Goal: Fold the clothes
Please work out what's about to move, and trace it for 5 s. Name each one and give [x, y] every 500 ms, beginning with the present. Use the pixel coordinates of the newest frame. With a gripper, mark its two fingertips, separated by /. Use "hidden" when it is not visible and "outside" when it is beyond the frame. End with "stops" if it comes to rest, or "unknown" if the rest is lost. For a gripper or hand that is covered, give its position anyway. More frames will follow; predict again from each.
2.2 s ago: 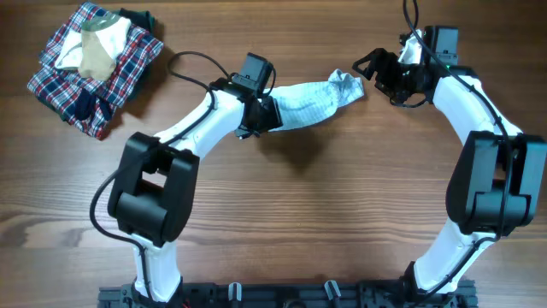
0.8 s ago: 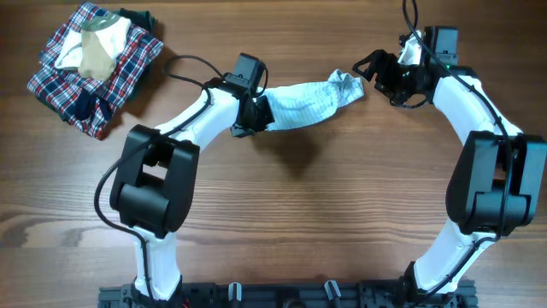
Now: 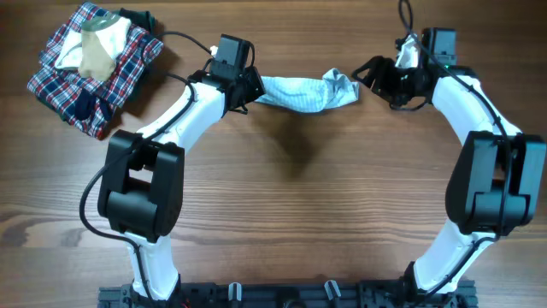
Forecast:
light blue striped garment: [297, 92] [295, 92] [289, 89] [286, 88] [282, 90] [281, 90] [281, 89] [279, 86] [278, 85] [285, 86] [292, 85]
robot's left gripper: [253, 88]/[253, 88] [249, 87]/[250, 87] [241, 86]/[241, 86] [240, 86]/[242, 85] [225, 82]/[249, 76] [225, 104]/[250, 99] [225, 104]/[250, 98] [224, 104]/[251, 98] [224, 105]/[251, 99] [249, 110]/[274, 110] [281, 100]/[304, 104]
robot's right gripper: [353, 77]/[372, 89] [316, 101]/[344, 93] [313, 105]/[335, 83] [313, 87]/[336, 65] [328, 88]/[330, 87] [312, 103]/[312, 103] [312, 113]/[312, 113] [305, 103]/[306, 103] [300, 85]/[300, 85] [300, 83]/[300, 83] [338, 57]/[339, 57]

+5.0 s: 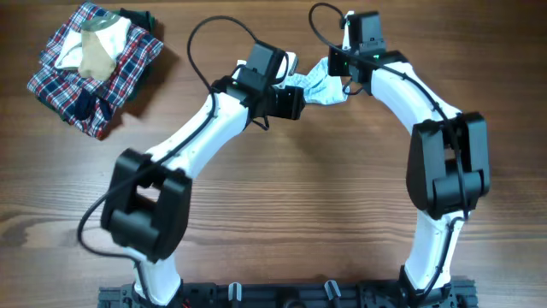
robot's left gripper: [281, 100]/[304, 104] [271, 108]/[286, 110] [276, 112]/[285, 114] [263, 89]/[268, 90] [254, 87]/[271, 90] [249, 83]/[270, 98] [261, 83]/[278, 101] [256, 83]/[272, 100] [260, 89]/[263, 92] [254, 84]/[258, 88] [257, 59]/[261, 63]
robot's right gripper: [338, 57]/[339, 57] [352, 59]/[352, 59] [356, 58]/[356, 58] [356, 64]/[356, 64] [357, 69]/[357, 69] stops

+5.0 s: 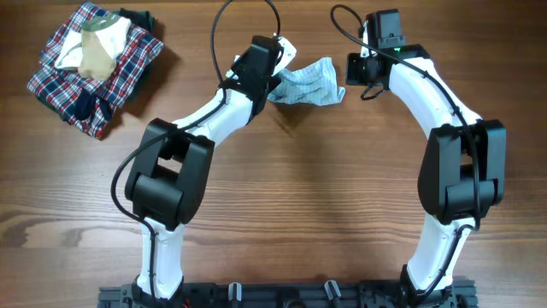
light blue striped garment: [291, 83] [291, 83] [291, 83] [291, 83] [291, 83] [291, 83] [294, 85] [303, 87] [310, 90] stops
robot's left gripper: [257, 59]/[261, 63] [248, 47]/[253, 51] [242, 37]/[245, 39] [245, 86]/[252, 86] [246, 95]/[249, 95] [254, 98]/[258, 98] [254, 97]/[259, 97] [253, 100]/[260, 99] [279, 103]/[284, 104] [280, 87]/[286, 88] [275, 85]/[281, 87]
robot's right gripper: [357, 73]/[357, 73] [357, 76]/[357, 76] [342, 67]/[342, 67] [334, 68]/[334, 68] [323, 65]/[323, 65] [318, 80]/[318, 80] [322, 91]/[322, 91] [344, 100]/[344, 100] [347, 100]/[347, 100] [346, 104]/[346, 104] [346, 106]/[346, 106]

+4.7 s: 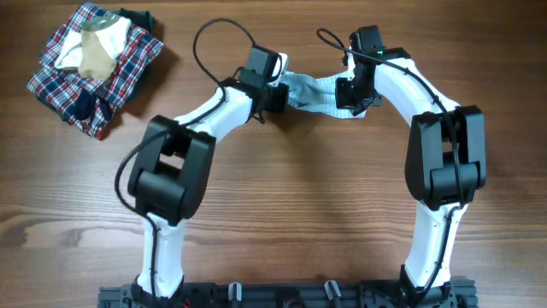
light blue striped garment: [313, 92] [313, 91] [313, 91] [313, 91] [313, 92] [313, 92] [313, 92] [313, 93] [315, 97] [322, 114] [326, 120]
robot's left gripper: [277, 95]/[283, 96] [267, 82]/[272, 83] [269, 64]/[275, 66] [262, 71]/[265, 72] [281, 69]/[284, 70] [272, 81]/[276, 82] [274, 73]/[279, 75] [271, 57]/[276, 58] [259, 61]/[264, 62] [248, 50]/[255, 52] [252, 70]/[272, 76]
robot's right gripper: [346, 105]/[346, 105] [346, 106]/[346, 106] [346, 106]/[346, 106] [346, 106]/[346, 106] [346, 106]/[346, 106] [346, 106]/[346, 106] [345, 107]/[346, 107] [345, 109]/[345, 109] [344, 117]/[344, 117] [355, 150]/[355, 150] [332, 107]/[359, 109]

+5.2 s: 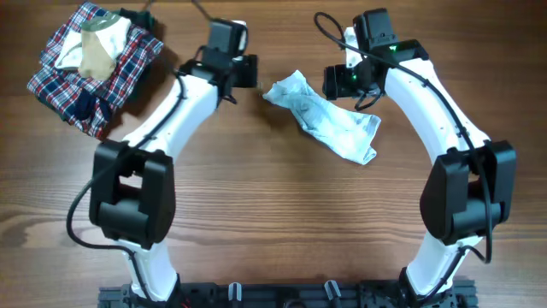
robot's left gripper: [226, 67]/[252, 67] [182, 84]/[207, 74] [182, 86]/[208, 76] [182, 86]/[208, 76] [182, 86]/[208, 76] [182, 86]/[208, 76] [182, 87]/[208, 76] [181, 87]/[208, 76] [181, 87]/[208, 76] [193, 80]/[222, 75] [266, 62]/[292, 76]
robot's right gripper: [325, 89]/[356, 86] [310, 84]/[335, 69] [287, 103]/[307, 84] [289, 102]/[305, 85] [292, 104]/[304, 91] [297, 97]/[300, 94] [302, 90]/[303, 89] [311, 82]/[311, 82] [312, 84]/[324, 78] [312, 77]/[351, 73] [340, 107]/[365, 116]

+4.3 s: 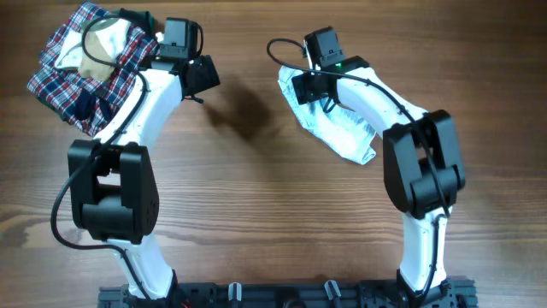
light blue striped garment: [330, 115] [330, 116] [331, 117] [332, 117] [332, 117] [328, 115] [323, 113] [318, 110] [314, 108] [310, 109] [308, 110]
robot's left gripper: [182, 86]/[210, 76] [244, 70]/[273, 80] [265, 53]/[287, 67] [293, 70]/[311, 84] [298, 81]/[311, 91] [292, 86]/[302, 94] [287, 87]/[297, 95] [275, 93]/[286, 99] [266, 111]/[276, 115] [260, 116]/[278, 123] [254, 104]/[275, 112]
robot's right gripper: [303, 89]/[338, 78] [342, 78]/[377, 86] [341, 126]/[354, 133] [344, 141]/[345, 141] [343, 138]/[343, 138] [343, 144]/[344, 144] [350, 145]/[350, 145] [362, 134]/[362, 134] [361, 118]/[361, 119] [356, 113]/[368, 118] [365, 88]/[384, 96]

